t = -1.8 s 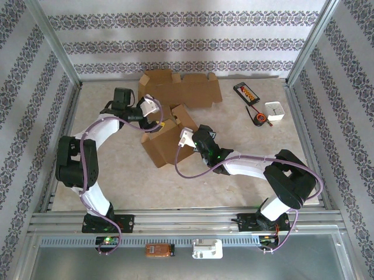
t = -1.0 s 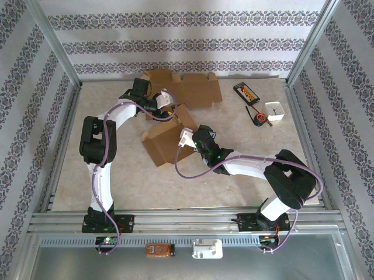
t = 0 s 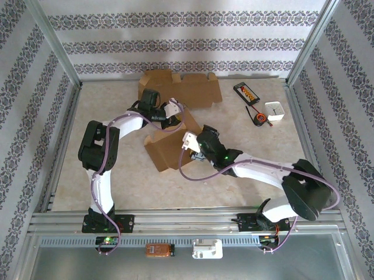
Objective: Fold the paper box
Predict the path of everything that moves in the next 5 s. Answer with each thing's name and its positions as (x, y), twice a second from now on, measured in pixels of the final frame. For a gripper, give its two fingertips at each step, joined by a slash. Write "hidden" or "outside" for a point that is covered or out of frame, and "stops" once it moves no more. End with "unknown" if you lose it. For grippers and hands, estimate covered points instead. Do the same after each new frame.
brown cardboard box with lid: (174, 139) (177, 145) (183, 156) (184, 156) (184, 155) (184, 154) (185, 153) (185, 151) (186, 151) (189, 153) (189, 153)
robot's left gripper: (181, 116)/(182, 120) (180, 120)/(180, 123) (183, 128)/(184, 132) (181, 131)/(184, 136) (187, 129)/(187, 130) (189, 127)/(189, 127) (187, 124)/(189, 126) (186, 125)/(186, 125) (168, 124)/(172, 126) (164, 125)/(180, 128) (152, 111)/(169, 107)
robot's right gripper: (194, 148)/(203, 130) (190, 142)/(204, 126) (190, 129)/(199, 127) (190, 132)/(196, 129) (191, 131)/(197, 129) (191, 130)/(198, 128) (191, 129)/(198, 127) (190, 127)/(200, 125) (209, 106)/(222, 113) (212, 109)/(228, 117) (201, 128)/(216, 138)

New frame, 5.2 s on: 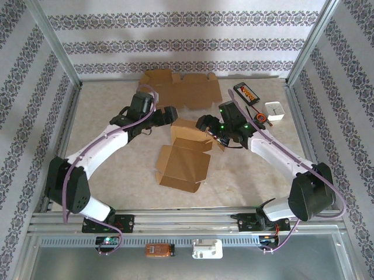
robot's left gripper: (158, 118)/(174, 114) (171, 122)/(184, 118) (174, 123)/(185, 118) (173, 126)/(184, 121) (173, 126)/(184, 121) (174, 125)/(184, 121) (175, 125)/(183, 122) (175, 125)/(183, 122) (174, 125)/(183, 121) (165, 122)/(180, 117) (164, 123)/(180, 124)
robot's right gripper: (199, 126)/(214, 137) (196, 120)/(209, 131) (197, 121)/(204, 128) (198, 126)/(210, 133) (211, 149)/(225, 154) (205, 146)/(217, 150) (203, 141)/(216, 145) (196, 141)/(207, 145) (196, 141)/(208, 144) (214, 140)/(231, 142) (220, 137)/(227, 138)

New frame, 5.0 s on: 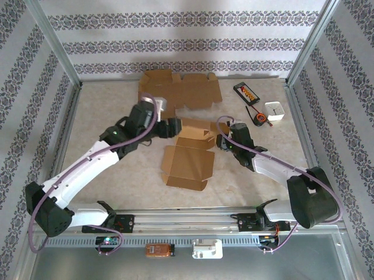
brown cardboard box with lid: (192, 153) (189, 152) (186, 144) (185, 142) (184, 141) (185, 141) (185, 142) (185, 143) (188, 148) stops
robot's left gripper: (163, 122)/(179, 123) (185, 160)/(192, 163) (192, 165)/(193, 165) (193, 166)/(194, 167) (196, 165)/(197, 165) (193, 162)/(199, 164) (165, 126)/(175, 125) (166, 111)/(177, 107) (173, 119)/(181, 115) stops
robot's right gripper: (220, 137)/(227, 138) (218, 139)/(219, 139) (217, 138)/(219, 138) (212, 137)/(214, 138) (207, 144)/(209, 145) (209, 149)/(212, 150) (210, 148)/(212, 149) (208, 147)/(211, 148) (205, 145)/(208, 146) (196, 141)/(202, 143) (196, 147)/(209, 146)

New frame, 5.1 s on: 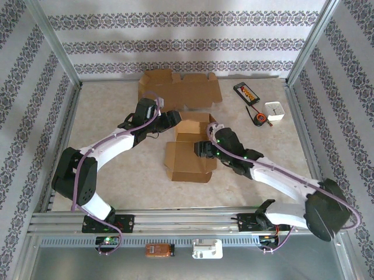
brown cardboard box with lid: (191, 148) (192, 147) (192, 147) (192, 147) (194, 146) (195, 145) (193, 144) (190, 148) (215, 155) (212, 160) (211, 158)
robot's left gripper: (172, 122)/(181, 118) (171, 125)/(180, 121) (172, 119)/(182, 116) (175, 121)/(185, 117) (174, 121)/(184, 117) (172, 119)/(182, 116) (170, 121)/(181, 116) (161, 115)/(174, 109) (127, 123)/(143, 118) (125, 131)/(141, 126) (126, 132)/(143, 127)
robot's right gripper: (196, 145)/(210, 143) (219, 133)/(233, 126) (219, 142)/(228, 130) (212, 135)/(219, 124) (201, 129)/(208, 120) (197, 121)/(204, 118) (197, 118)/(200, 118) (196, 122)/(197, 122) (198, 134)/(198, 133) (187, 155)/(187, 154) (187, 155)/(184, 146)

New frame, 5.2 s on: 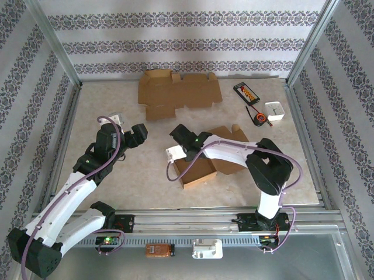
brown cardboard box with lid: (211, 157) (210, 157) (210, 153) (199, 148) (191, 150) (191, 152) (191, 152) (191, 152) (189, 150) (186, 148) (185, 149)
robot's left gripper: (126, 132)/(143, 127) (133, 132)/(150, 129) (146, 140)/(161, 152) (135, 138)/(151, 157) (134, 136)/(151, 154) (143, 121)/(162, 130) (152, 117)/(170, 116) (159, 126)/(176, 125) (168, 132)/(182, 130) (172, 138)/(178, 137) (175, 137)/(177, 137)
robot's right gripper: (189, 153)/(184, 142) (192, 152)/(190, 143) (190, 150)/(190, 148) (179, 138)/(178, 137) (175, 160)/(167, 155) (176, 135)/(182, 116) (209, 120)/(225, 126) (210, 132)/(225, 140) (206, 138)/(214, 141) (207, 140)/(210, 141) (204, 137)/(208, 137)

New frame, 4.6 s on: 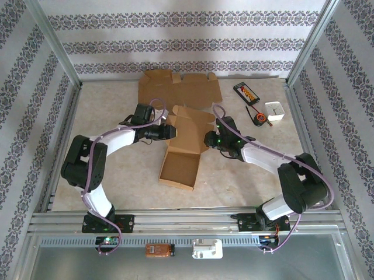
robot's left gripper: (172, 135)/(177, 134) (174, 134)/(176, 135) (171, 135)/(172, 136) (172, 137)/(173, 138) (170, 133)/(173, 136) (155, 119)/(167, 131) (159, 124)/(168, 139) (165, 127)/(167, 131) (165, 124)/(166, 125) stops
robot's right gripper: (206, 139)/(209, 139) (203, 136)/(209, 136) (203, 129)/(220, 120) (197, 125)/(206, 108) (197, 120)/(198, 118) (195, 120)/(195, 119) (188, 122)/(187, 121) (187, 123)/(187, 121) (189, 127)/(194, 109) (203, 133)/(218, 122) (205, 130)/(212, 126)

